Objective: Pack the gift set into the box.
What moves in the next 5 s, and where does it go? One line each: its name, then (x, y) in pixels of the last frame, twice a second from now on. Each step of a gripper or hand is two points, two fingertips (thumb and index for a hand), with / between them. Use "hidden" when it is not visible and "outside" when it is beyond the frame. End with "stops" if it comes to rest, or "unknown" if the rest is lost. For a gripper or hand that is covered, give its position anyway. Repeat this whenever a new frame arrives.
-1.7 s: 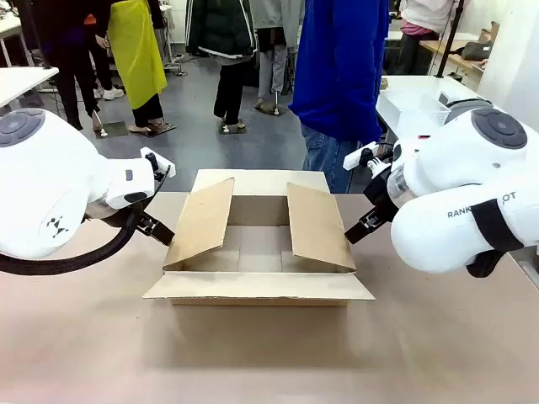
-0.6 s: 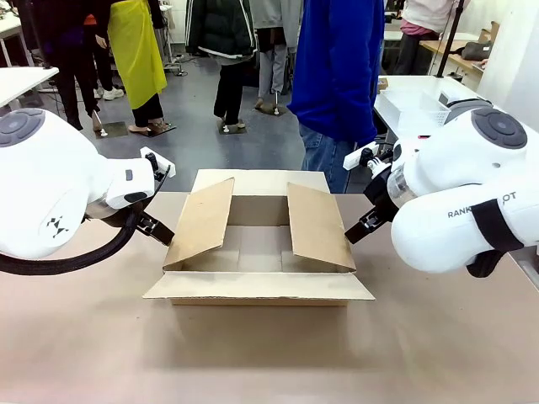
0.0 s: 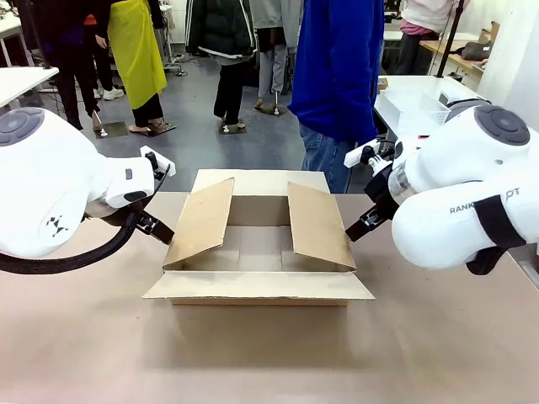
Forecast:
hand on the left: outside outside (369, 158)/(376, 163) (403, 147)/(409, 150) (436, 137)/(443, 137) (437, 100)/(441, 104) (428, 102)/(434, 106) outside outside outside outside
robot's left gripper: (169, 242)/(140, 223) (138, 195)/(103, 180) (44, 173)/(42, 189) outside outside outside (97, 172)/(81, 195) (197, 193)/(155, 205) (215, 184)/(168, 195) (223, 182)/(176, 194) (252, 210)/(209, 210)
robot's right gripper: (377, 217)/(349, 237) (404, 188)/(373, 197) (514, 183)/(513, 149) outside outside (529, 189)/(515, 150) (431, 186)/(400, 164) (339, 203)/(299, 206) (346, 213)/(305, 219) stops

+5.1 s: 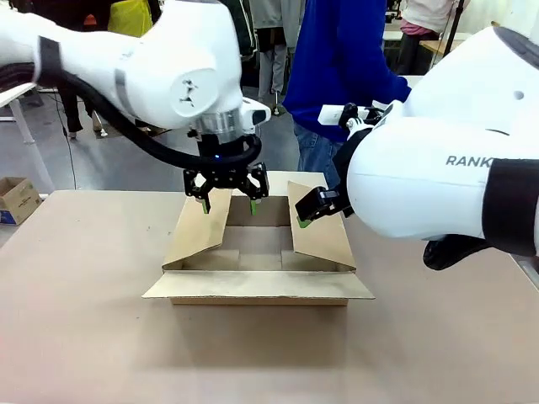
robot's left gripper: (254, 212)/(211, 211) (248, 208)/(206, 203) (234, 214)/(192, 209) (221, 199)/(179, 196) (191, 180)/(148, 182) (171, 179)/(128, 189) (149, 194)/(111, 207) stops
robot's right gripper: (344, 215)/(302, 222) (344, 217)/(302, 223) (344, 217)/(302, 223) (344, 217)/(302, 223) (344, 216)/(302, 223) (344, 216)/(302, 223) (344, 216)/(302, 223) (344, 216)/(302, 223) (345, 214)/(303, 224) (342, 206)/(295, 217) (333, 203)/(289, 215)

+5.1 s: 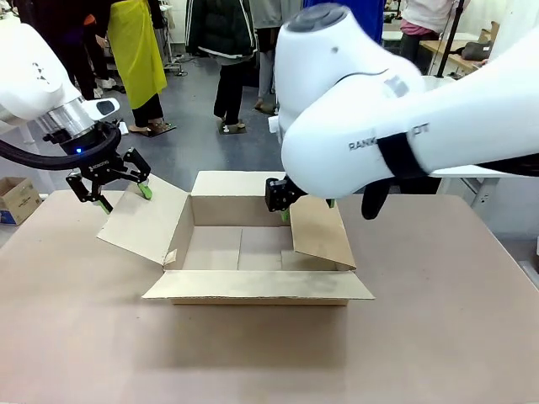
white plastic basket: hidden hidden (409, 74) (398, 83) (387, 92) (373, 102) (352, 114) (323, 140) (296, 181) (268, 223) (257, 239)
gray zippered pouch: hidden hidden (402, 68) (390, 76) (378, 83) (365, 91) (345, 104) (318, 131) (294, 173) (269, 215) (259, 232)
black and red pen: hidden hidden hidden hidden hidden hidden hidden (278, 137) (247, 183) (217, 230) (205, 249)
white power strip: hidden hidden hidden hidden hidden (384, 98) (362, 114) (330, 146) (304, 190) (277, 234) (267, 252)
hand on the left: outside outside (406, 67)/(418, 73) (381, 73)/(392, 81) (355, 78)/(366, 88) (335, 85)/(344, 96) (310, 96)/(315, 109) (276, 120)/(273, 136) (252, 161)/(239, 175) (228, 202)/(205, 215) (222, 206)/(195, 224)
hand on the right: outside outside (391, 56)/(400, 58) (393, 64)/(405, 68) (395, 72)/(410, 77) (394, 82)/(410, 88) (384, 99)/(396, 105) (365, 132)/(374, 137) (345, 173)/(356, 180) (326, 214)/(338, 223) (313, 214)/(330, 228)
robot's right gripper: (328, 207)/(286, 217) (319, 223)/(280, 233) (339, 212)/(299, 224) (372, 190)/(328, 200) (406, 208)/(360, 205) (414, 223)/(369, 214) stops

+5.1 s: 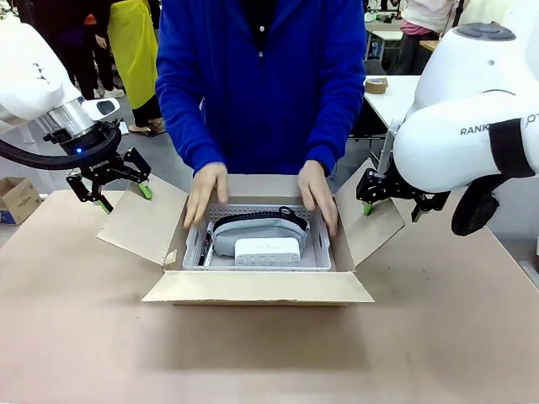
brown cardboard box: (259, 241) (259, 241) (259, 241) (259, 241) (259, 241) (259, 242) (259, 247) (259, 249) (259, 249) (261, 250) (269, 256)
hand on the left: (223, 201)/(196, 222) (218, 178)/(208, 190) outside outside (196, 181)/(191, 191) (183, 193)/(182, 209) (145, 192)/(166, 224) (129, 217)/(145, 263) (175, 240)/(167, 274) (196, 238)/(179, 264) (221, 200)/(197, 210)
hand on the right: (311, 209)/(330, 224) (318, 180)/(328, 190) (321, 180)/(329, 193) (330, 184)/(337, 192) (335, 184)/(340, 191) (330, 193)/(345, 204) (319, 199)/(344, 211) (315, 202)/(344, 215) (315, 202)/(342, 212) (286, 204)/(296, 207) (309, 223)/(324, 233)
robot's left gripper: (149, 198)/(113, 211) (141, 186)/(109, 203) outside outside outside stops
robot's right gripper: (412, 220)/(368, 212) (417, 212)/(373, 198) outside/(528, 161) outside outside stops

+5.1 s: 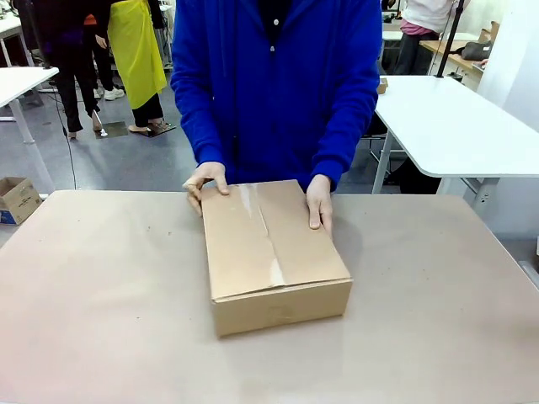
hand on the right: (314, 227)/(329, 238) (309, 224)/(325, 240) (300, 203)/(320, 221) (298, 193)/(318, 212) stops
robot's left gripper: outside outside outside/(22, 189) (101, 182)/(122, 203) (135, 161)/(154, 172) (184, 169)/(200, 147) (189, 181)/(203, 157) (218, 220)/(218, 190) (239, 226)/(241, 194) (239, 244)/(243, 214) (241, 241)/(244, 212)
robot's right gripper: outside outside (505, 220)/(490, 174) (394, 241)/(381, 218) (371, 225)/(363, 218) (328, 179)/(328, 194) (319, 184)/(322, 204) (291, 204)/(301, 233) (280, 212)/(286, 237) stops

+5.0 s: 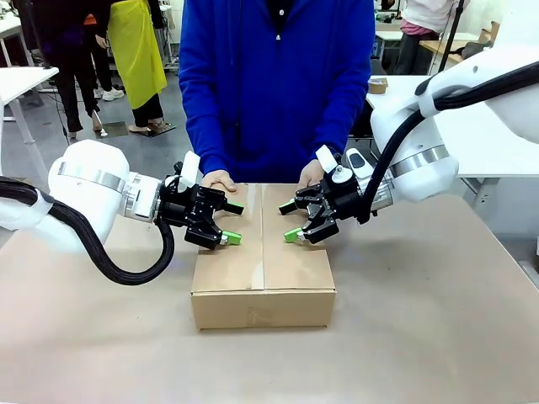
brown tape roll: (376, 86) (376, 86) (376, 86) (376, 86) (378, 86) (376, 102) (302, 130) (282, 138) (280, 140) (275, 145) (268, 153)
hand on the left: (234, 189)/(205, 209) (225, 178)/(214, 181) (260, 179)/(260, 183) (295, 179)/(306, 185) (310, 168)/(322, 175) (362, 113)/(362, 126) (292, 128)/(290, 135) (266, 143)/(263, 152) (262, 178)/(256, 188) (265, 289)/(254, 292) (261, 313)/(253, 314)
hand on the right: (298, 193)/(318, 212) (305, 179)/(313, 183) (332, 136)/(342, 136) (359, 93)/(371, 90) (368, 85)/(384, 80) (372, 95)/(388, 96) (294, 115)/(310, 135) (275, 118)/(291, 143) (276, 121)/(290, 144) (272, 140)/(283, 154) (266, 149)/(276, 162)

